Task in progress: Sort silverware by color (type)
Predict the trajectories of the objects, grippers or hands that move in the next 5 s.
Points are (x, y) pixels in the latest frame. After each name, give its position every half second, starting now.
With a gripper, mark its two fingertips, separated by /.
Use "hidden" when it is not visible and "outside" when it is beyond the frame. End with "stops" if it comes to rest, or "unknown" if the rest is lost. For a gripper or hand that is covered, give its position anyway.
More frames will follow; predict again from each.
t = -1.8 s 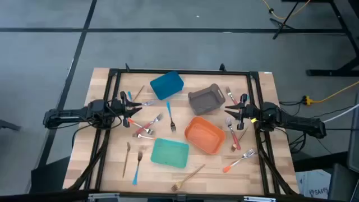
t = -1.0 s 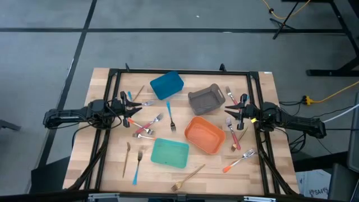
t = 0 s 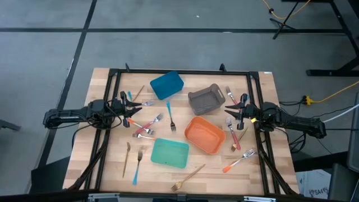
robot's right gripper: (225, 110)/(225, 107) (225, 109)/(225, 106) (225, 106)/(226, 103) (225, 108)/(227, 100) (229, 101)/(230, 94) (233, 94)/(237, 88) (230, 97)/(235, 89) (227, 114)/(230, 106) (228, 133)/(228, 123) (237, 149)/(234, 138) (243, 141)/(239, 131)

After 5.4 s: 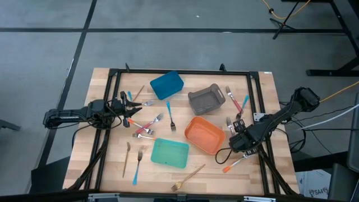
robot's right gripper: (243, 143)/(238, 133) (243, 143)/(238, 133) (243, 142)/(239, 132) (246, 143)/(241, 133) (245, 142)/(242, 136) (245, 141)/(243, 137) (244, 140)/(243, 138) (244, 139)/(244, 139) (245, 139)/(245, 139) stops

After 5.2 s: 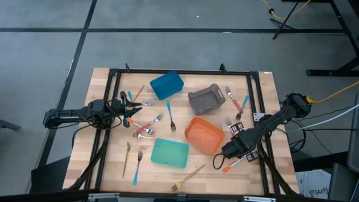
gold fork: hidden hidden hidden hidden hidden (204, 114) (206, 122) (209, 132) (210, 134) (207, 134) (205, 135)
robot's right gripper: (244, 143)/(244, 142) (235, 142)/(235, 142) (223, 136)/(223, 136) (214, 114)/(214, 114) (206, 101)/(206, 100) (201, 112)/(201, 112) (205, 129)/(205, 129) (206, 135)/(206, 135) stops

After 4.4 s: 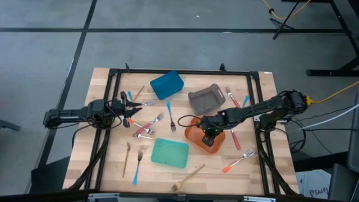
robot's right gripper: (206, 136)/(206, 135) (206, 136)/(207, 135) (206, 136)/(207, 135) (204, 136)/(205, 135) (204, 150)/(204, 148) (228, 165)/(228, 163) (240, 162)/(240, 160) (247, 160)/(246, 158) (244, 159)/(244, 157) stops

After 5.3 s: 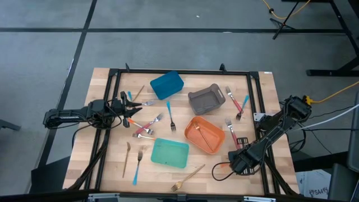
robot's left gripper: (142, 105)/(142, 108) (142, 105)/(142, 108) (142, 105)/(142, 108) (142, 105)/(142, 108) (142, 105)/(142, 108) (141, 104)/(142, 107) (138, 103)/(138, 106) (139, 110)/(138, 113) (147, 112)/(147, 115) (159, 117)/(158, 121) (169, 119)/(169, 123)
robot's right gripper: (242, 158)/(242, 157) (242, 158)/(242, 158) (238, 159)/(238, 159) (231, 159)/(231, 159) (211, 156)/(211, 156) (187, 142)/(187, 142) (177, 133)/(177, 133) (174, 126)/(174, 126) (174, 123)/(174, 123) stops

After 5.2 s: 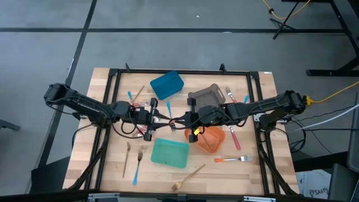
mint green tray: (170, 153) (170, 153) (170, 153) (170, 153) (170, 153) (170, 153) (170, 153) (170, 153) (169, 153) (168, 152) (163, 149)
robot's left gripper: (172, 120)/(171, 124) (173, 118)/(172, 122) (173, 118)/(172, 122) (172, 118)/(172, 122) (172, 120)/(172, 120) (172, 120)/(172, 120) (172, 123)/(172, 123) (176, 137)/(176, 138) (177, 148)/(177, 148) (174, 148)/(174, 148) (173, 150)/(173, 150)
robot's right gripper: (174, 120)/(174, 120) (174, 120)/(174, 120) (171, 118)/(171, 118) (168, 120)/(168, 120) (168, 120)/(168, 120) (168, 122)/(168, 119) (180, 122)/(180, 118) (201, 121)/(201, 117) stops

